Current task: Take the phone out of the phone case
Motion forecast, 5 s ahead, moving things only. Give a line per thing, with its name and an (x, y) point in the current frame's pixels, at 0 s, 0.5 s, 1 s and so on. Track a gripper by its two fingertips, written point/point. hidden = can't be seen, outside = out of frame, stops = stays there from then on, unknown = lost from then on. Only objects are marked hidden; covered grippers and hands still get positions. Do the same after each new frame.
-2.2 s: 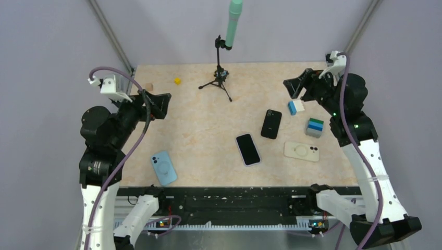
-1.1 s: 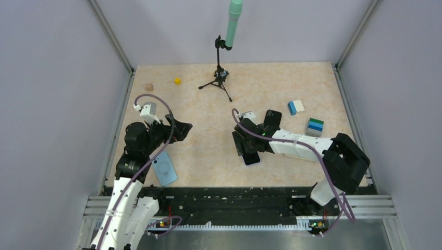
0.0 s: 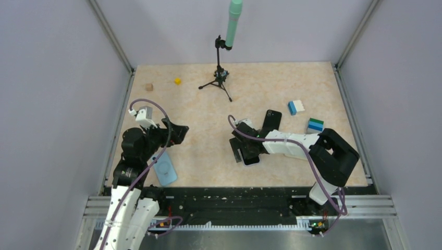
black smartphone: (248, 149) (248, 148) (235, 145) (217, 146) (209, 147) (207, 147) (207, 147) (209, 138) (210, 124) (212, 118) (214, 113)
lavender phone case: (248, 150) (248, 149) (235, 146) (217, 146) (209, 148) (207, 148) (206, 148) (209, 139) (210, 125) (212, 118) (214, 114)
robot's left gripper: (172, 129)/(187, 127) (173, 130)/(188, 127) (177, 133)/(190, 128) (188, 140)/(198, 132) (197, 142)/(204, 135) (202, 143)/(206, 139) (203, 141)/(204, 140) (206, 132)/(207, 131) (208, 114)/(209, 114) (210, 107)/(211, 107) (212, 105)/(213, 104)
robot's right gripper: (239, 158)/(257, 152) (244, 155)/(256, 151) (230, 151)/(243, 148) (211, 150)/(221, 148) (203, 152)/(213, 150) (202, 155)/(211, 152) (200, 153)/(211, 150) (212, 146)/(225, 142) (228, 140)/(239, 138) (227, 138)/(233, 134) (222, 132)/(224, 130)

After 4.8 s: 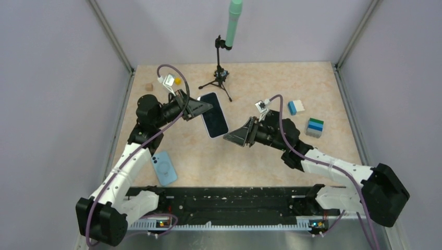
black smartphone: (213, 115) (214, 112) (211, 114) (211, 114) (212, 113) (213, 112) (214, 105) (214, 108) (214, 114) (214, 113) (213, 109)
lavender phone case: (213, 115) (214, 113) (211, 114) (211, 115) (212, 114) (213, 112) (214, 106) (214, 108) (214, 114) (214, 113) (213, 110)
robot's left gripper: (211, 105)/(212, 105) (212, 102)/(213, 102) (210, 104)/(211, 104) (208, 104)/(209, 104) (211, 104)/(212, 104) (211, 103)/(212, 102) (212, 96)/(213, 95) (213, 97)/(214, 97) (215, 103)/(215, 103) (215, 103)/(215, 102) (215, 99)/(215, 99)
robot's right gripper: (224, 135)/(227, 134) (222, 127)/(222, 126) (219, 128)/(219, 129) (224, 130)/(224, 131) (227, 129)/(228, 128) (228, 127)/(228, 127) (235, 124)/(236, 122) (232, 133)/(235, 124) (229, 137)/(229, 132) (228, 132)/(227, 129) (226, 130)/(226, 129)

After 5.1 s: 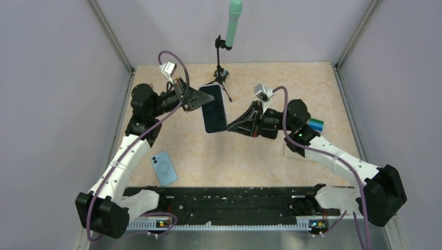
black smartphone: (213, 108) (210, 105) (209, 103) (209, 101) (209, 100) (211, 101) (213, 103) stops
lavender phone case: (213, 108) (210, 106) (209, 104) (209, 102) (209, 100) (211, 102) (213, 104) stops
robot's left gripper: (214, 97)/(214, 97) (207, 94)/(207, 94) (208, 95)/(208, 93) (206, 91)/(206, 90) (204, 91)/(204, 90) (205, 93)/(205, 92) (209, 95)/(209, 93) (212, 95)/(213, 94) (216, 96)/(216, 95) (216, 99)/(216, 98) (215, 96)/(215, 95)
robot's right gripper: (227, 127)/(227, 126) (237, 126)/(242, 116) (220, 124)/(223, 122) (215, 115)/(217, 114) (212, 117)/(214, 115) (212, 122)/(216, 118) (229, 126)/(235, 119) (227, 120)/(230, 119) (225, 127)/(225, 124) (223, 132)/(223, 129) (225, 126)/(225, 123)

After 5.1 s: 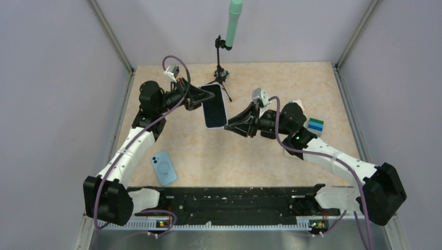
black smartphone: (214, 106) (215, 107) (213, 109) (210, 111) (209, 113) (208, 113) (208, 112) stops
lavender phone case: (214, 106) (215, 107) (213, 110) (210, 112) (209, 114) (208, 113) (208, 113) stops
robot's left gripper: (214, 95)/(214, 94) (216, 97)/(216, 96) (213, 97)/(214, 96) (213, 101)/(213, 101) (213, 103)/(213, 102) (211, 102)/(211, 102) (210, 102)/(210, 101) (210, 100)/(210, 99) (210, 99)/(210, 98) (204, 99)/(203, 98) (203, 98)/(203, 97)
robot's right gripper: (225, 126)/(225, 122) (226, 123)/(227, 122) (225, 142)/(226, 131) (219, 131)/(219, 126) (218, 133)/(218, 130) (216, 133)/(216, 129) (215, 133)/(216, 129) (216, 131)/(219, 122) (222, 140)/(227, 127) (220, 128)/(222, 122) (214, 122)/(216, 121)

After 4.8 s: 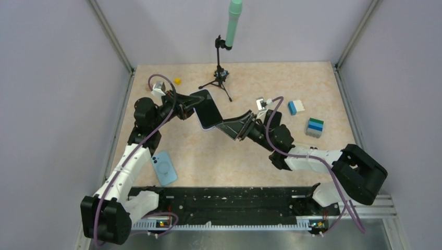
robot's left gripper: (204, 99)/(204, 98) (204, 98)/(204, 97) (208, 103)/(208, 102) (210, 102)/(210, 101) (192, 114)/(200, 104) (193, 128)/(197, 123) (200, 129)/(202, 126) (202, 128)/(203, 127) (202, 128)/(202, 127) (203, 129)/(204, 128) (205, 130)/(206, 128)
robot's right gripper: (217, 124)/(218, 121) (207, 121)/(208, 122) (213, 124)/(211, 125) (211, 124)/(211, 124) (213, 122)/(213, 123) (214, 122)/(214, 123) (212, 124)/(212, 124) stops

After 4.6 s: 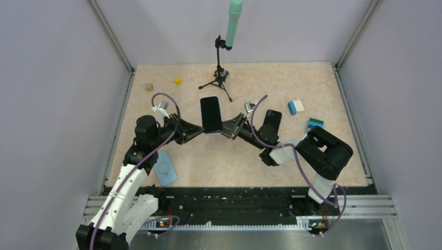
black smartphone: (211, 114) (209, 113) (207, 112) (209, 112) (212, 116) (206, 119) (193, 104) (193, 112) stops
lavender phone case: (211, 115) (209, 115) (208, 114) (210, 112) (222, 105) (234, 98) (226, 103) (214, 111) (209, 112) stops
robot's left gripper: (203, 129)/(204, 128) (207, 129)/(207, 126) (209, 125)/(209, 124) (209, 125)/(209, 125) (212, 130)/(212, 130) (206, 135)/(206, 135) (195, 117)/(195, 116) (194, 123)/(194, 123) (194, 124)/(195, 123) (190, 123)/(193, 121) (182, 122)/(187, 120)
robot's right gripper: (211, 125)/(211, 125) (208, 125)/(208, 125) (206, 124)/(206, 124) (208, 122)/(208, 123) (220, 118)/(220, 119) (236, 109)/(237, 109) (225, 112)/(226, 112) (212, 118)/(213, 119) (209, 117)/(210, 118) (206, 119)/(208, 120) (204, 116)/(210, 120)

